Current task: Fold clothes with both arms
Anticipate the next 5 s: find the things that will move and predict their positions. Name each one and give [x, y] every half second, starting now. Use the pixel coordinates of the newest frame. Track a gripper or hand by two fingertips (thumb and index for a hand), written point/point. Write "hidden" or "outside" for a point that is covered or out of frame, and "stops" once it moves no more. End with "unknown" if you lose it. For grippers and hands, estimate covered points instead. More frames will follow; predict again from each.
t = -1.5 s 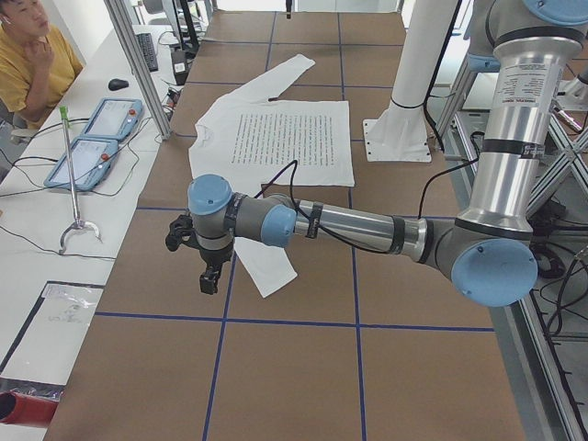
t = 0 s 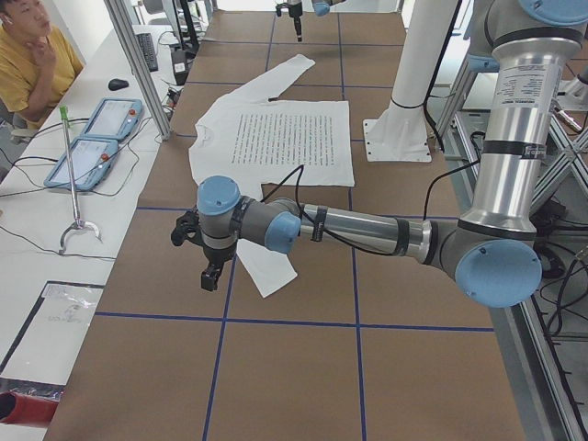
human hand on the left: [30, 46]/[44, 39] [35, 46]/[49, 41] [40, 46]/[53, 43] [41, 45]/[52, 43] [30, 39]/[29, 36] [18, 34]/[6, 29] [18, 32]/[4, 27] outside outside outside outside
robot's left gripper: [213, 287]/[228, 259] [211, 285]/[227, 258] [210, 284]/[227, 257] [211, 284]/[227, 258] [210, 284]/[227, 257] [211, 284]/[227, 257] [210, 282]/[227, 256] [208, 268]/[226, 243] stops
robot's right gripper: [300, 42]/[299, 36] [302, 50]/[304, 44] [298, 53]/[302, 48] [297, 57]/[302, 52] [298, 59]/[302, 54] [300, 58]/[301, 57] [300, 56]/[300, 56] [286, 55]/[286, 54] [256, 74]/[257, 74] [232, 117]/[232, 117] [234, 141]/[238, 141]

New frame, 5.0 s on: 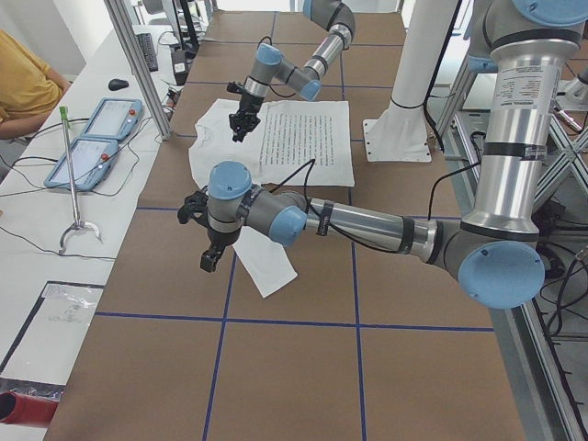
robot's left gripper: [211, 268]/[230, 243] [221, 275]/[237, 251] [228, 295]/[239, 270] [245, 292]/[250, 268] [258, 297]/[262, 276] [265, 299]/[268, 279] [266, 295]/[269, 283] [266, 268]/[267, 265] [266, 269]/[266, 268] [261, 295]/[264, 282] [261, 298]/[265, 286]
robot's right gripper: [234, 142]/[238, 142] [234, 141]/[250, 141] [240, 100]/[256, 101] [250, 63]/[263, 64] [257, 59]/[269, 58] stops

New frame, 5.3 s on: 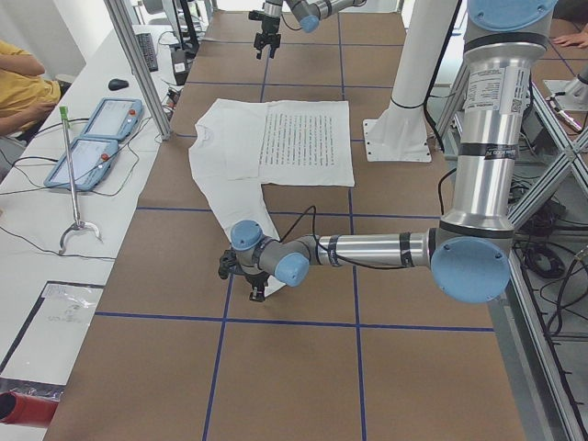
white long-sleeved shirt: [262, 162] [262, 162] [263, 162] [264, 158] [265, 154] [266, 150] [268, 148] [270, 145] stops
robot's left gripper: [262, 299]/[265, 286] [265, 298]/[268, 285] [267, 296]/[269, 288] [271, 273]/[272, 272] [266, 201]/[266, 200] [259, 128]/[259, 128] [255, 95]/[255, 94] [269, 95]/[268, 92] [274, 100]/[271, 81] [283, 119]/[280, 100] [287, 136]/[284, 117]
robot's right gripper: [259, 60]/[271, 59] [259, 60]/[271, 59] [259, 61]/[271, 59] [259, 60]/[271, 59] [260, 55]/[271, 54] [264, 43]/[273, 41] [270, 36]/[277, 33] [271, 35]/[278, 32] [274, 41]/[280, 38] [293, 67]/[303, 64] [330, 91]/[339, 87]

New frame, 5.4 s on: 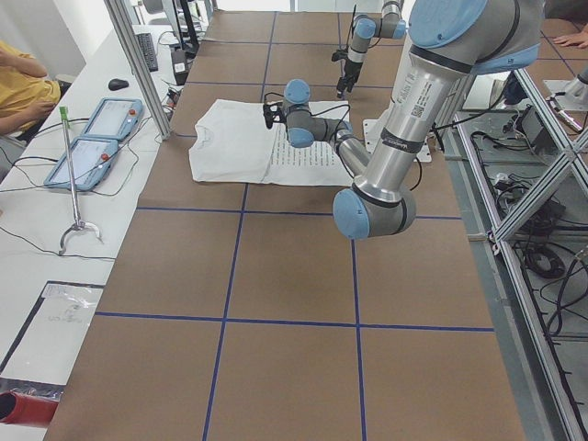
human hand on the left: outside [24, 63]/[33, 70] [19, 65]/[27, 71] [13, 67]/[21, 73] [14, 64]/[22, 69] [14, 61]/[24, 66] stops
robot's left gripper: [288, 139]/[284, 120] [288, 139]/[284, 120] [289, 141]/[285, 121] [289, 141]/[285, 122] [289, 141]/[285, 122] [289, 141]/[285, 122] [289, 141]/[286, 122] [291, 148]/[288, 128] [316, 173]/[311, 154] [351, 187]/[344, 171] [361, 188]/[355, 177]

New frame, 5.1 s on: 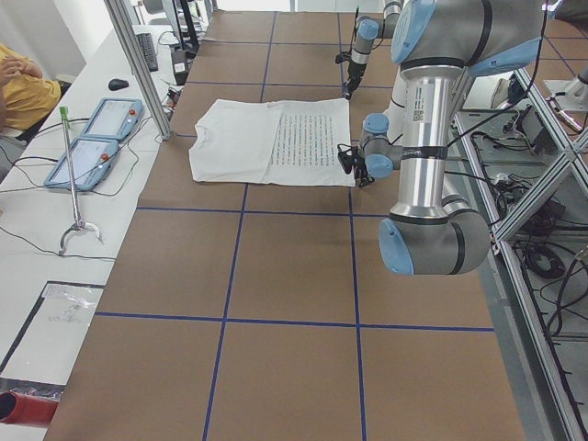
white long-sleeved shirt: [272, 143] [272, 143] [272, 143] [275, 142] [278, 140] [280, 138] [278, 137] [269, 136] [258, 137] [252, 137] [251, 138]
robot's left gripper: [360, 187]/[355, 178] [358, 186]/[354, 178] [356, 186]/[353, 180] [354, 183]/[354, 183] [356, 170]/[356, 170] [369, 151]/[369, 151] [358, 131]/[358, 131] [300, 133]/[300, 133] [242, 145]/[242, 145] [217, 161]/[217, 161] [210, 172]/[210, 172]
robot's right gripper: [347, 100]/[347, 100] [347, 100]/[347, 100] [347, 100]/[347, 100] [347, 99]/[347, 99] [348, 97]/[348, 97] [361, 87]/[361, 87] [346, 74]/[346, 74] [302, 70]/[302, 70] [265, 74]/[265, 74] [242, 83]/[242, 83] [238, 89]/[238, 89]

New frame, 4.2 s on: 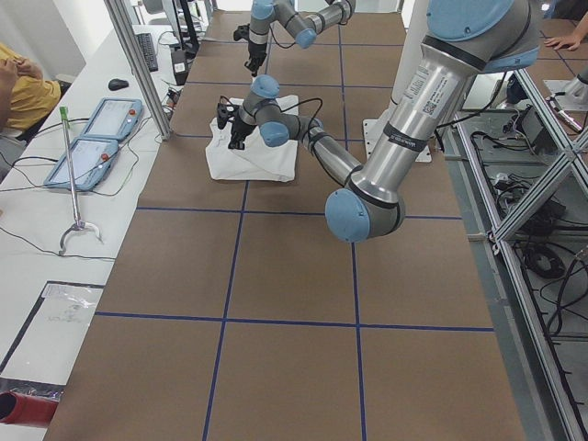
robot's left gripper: [230, 148]/[230, 148] [214, 167]/[214, 167] [210, 172]/[210, 172] [207, 169]/[207, 169] [206, 172]/[206, 170] [206, 179]/[206, 170] [206, 178]/[206, 166] [207, 176]/[207, 163] [207, 176]/[207, 164] [207, 176]/[207, 164] [207, 171]/[207, 159]
robot's right gripper: [254, 77]/[254, 77] [240, 86]/[240, 86] [237, 90]/[237, 90] [232, 90]/[232, 90] [231, 90]/[231, 90] [227, 91]/[231, 88] [246, 93]/[253, 89] [273, 96]/[282, 94] [278, 99]/[287, 97] [284, 101]/[289, 100] [300, 96]/[300, 96]

